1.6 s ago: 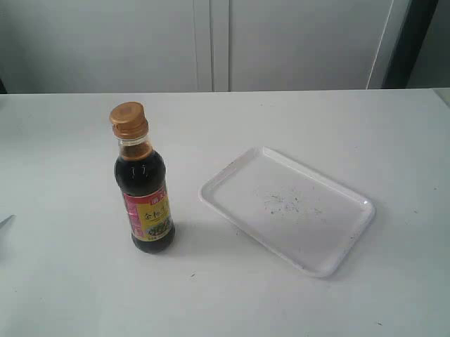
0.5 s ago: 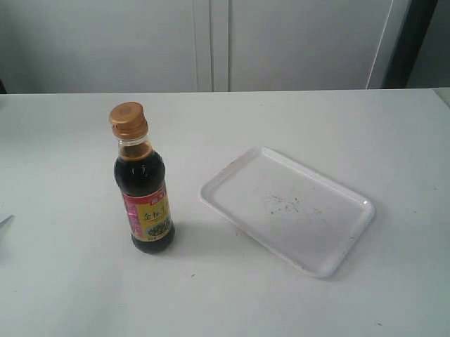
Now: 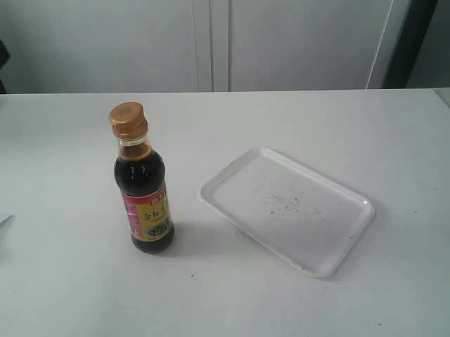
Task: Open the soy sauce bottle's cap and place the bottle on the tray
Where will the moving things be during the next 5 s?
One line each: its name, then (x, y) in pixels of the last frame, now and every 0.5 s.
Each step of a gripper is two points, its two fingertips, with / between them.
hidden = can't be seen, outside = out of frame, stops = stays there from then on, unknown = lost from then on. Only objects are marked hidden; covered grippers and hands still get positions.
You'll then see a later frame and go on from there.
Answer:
robot's left gripper: outside/(7, 43) (14, 45)/(64, 65) (103, 44)/(147, 67) (142, 82)/(179, 104) (141, 114)/(178, 142) (145, 141)/(180, 167) (147, 155)/(182, 182) (156, 169)/(178, 189) (159, 171)/(180, 196) stops

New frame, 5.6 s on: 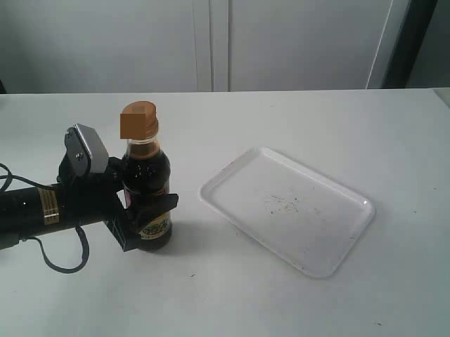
robot's right gripper: outside (329, 37)/(329, 37) (256, 83)/(256, 83) (209, 106)/(209, 106) (171, 106)/(171, 106) (157, 102)/(157, 102) (152, 105)/(152, 105) (150, 98)/(150, 98) (97, 85)/(97, 85) (204, 53)/(204, 53) (273, 109)/(273, 109)

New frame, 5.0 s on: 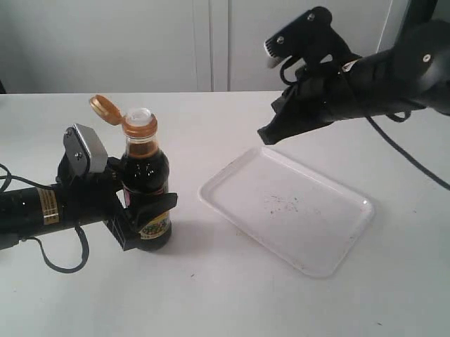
soy sauce bottle with orange flip cap: (144, 179) (143, 178) (139, 176) (135, 166) (146, 137) (185, 114) (237, 111) (266, 130) (277, 139) (282, 144) (285, 148)
robot's left gripper: (160, 171)/(180, 196) (159, 170)/(180, 195) (152, 167)/(174, 193) (146, 160)/(171, 183) (151, 130)/(177, 149) (195, 109)/(221, 131) (247, 105)/(278, 128) (281, 117)/(312, 137) (280, 133)/(310, 153) (292, 134)/(322, 156) (291, 142)/(321, 164)
robot's right gripper: (273, 109)/(273, 109) (358, 109)/(358, 109) (410, 106)/(410, 106) (406, 103)/(407, 103) (401, 110)/(401, 109) (398, 112)/(398, 112) (398, 129)/(398, 129) stops

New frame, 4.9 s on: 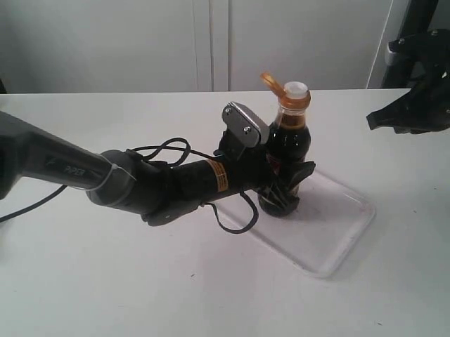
robot's left gripper: (291, 142)/(321, 163) (289, 141)/(321, 162) (287, 115)/(334, 145) (284, 78)/(336, 109) (278, 50)/(334, 81) (273, 19)/(335, 47) outside/(262, 0) (150, 31)/(153, 32) outside outside/(0, 169) outside
robot's right gripper: (395, 128)/(396, 128) (395, 128)/(396, 128) (395, 128)/(396, 128) (395, 128)/(395, 128) (395, 128)/(395, 128) (395, 128)/(395, 128) (395, 127)/(395, 127) (395, 129)/(395, 129) (399, 148)/(399, 148) (425, 135)/(425, 135) outside

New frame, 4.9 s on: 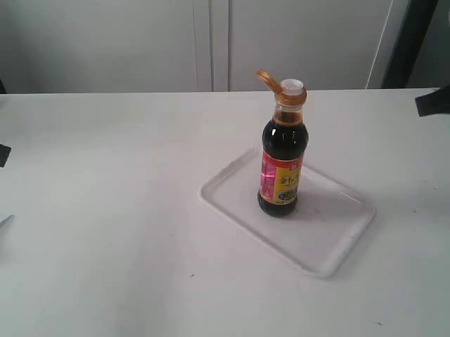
robot's right gripper: (446, 101)/(446, 101) outside outside outside outside outside stops

